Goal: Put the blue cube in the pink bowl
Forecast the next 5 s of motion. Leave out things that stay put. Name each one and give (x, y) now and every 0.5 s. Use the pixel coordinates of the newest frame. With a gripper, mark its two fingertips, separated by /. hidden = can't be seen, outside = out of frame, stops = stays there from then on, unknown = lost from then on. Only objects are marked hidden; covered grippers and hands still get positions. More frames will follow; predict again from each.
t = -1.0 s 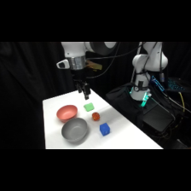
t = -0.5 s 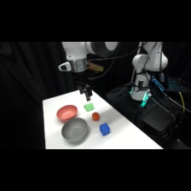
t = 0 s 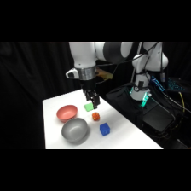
blue cube: (105, 129) (105, 129) (105, 129) (105, 129) (105, 129) (105, 129) (105, 129) (105, 128) (105, 127) (105, 120) (101, 110)
gripper: (89, 100)/(96, 108) (96, 109)/(103, 119) (103, 116)/(111, 128) (105, 118)/(112, 129) (103, 119)/(109, 130) (101, 121)/(106, 131) (102, 124)/(108, 134) (103, 127)/(107, 133) (105, 125)/(108, 130) (105, 117)/(108, 123) (101, 109)/(104, 113)

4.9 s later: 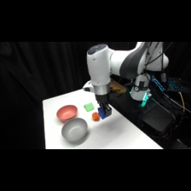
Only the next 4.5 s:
blue cube: (103, 113) (94, 104) (83, 94) (74, 90) (69, 96) (66, 102) (68, 108) (69, 113) stops
gripper: (103, 111)/(106, 116) (94, 102)/(96, 106) (83, 92)/(84, 95) (75, 89)/(76, 92) (70, 95)/(70, 98) (67, 102)/(67, 105) (68, 108)/(68, 111) (68, 107)/(67, 113) (65, 103)/(65, 109) (64, 92)/(63, 98)

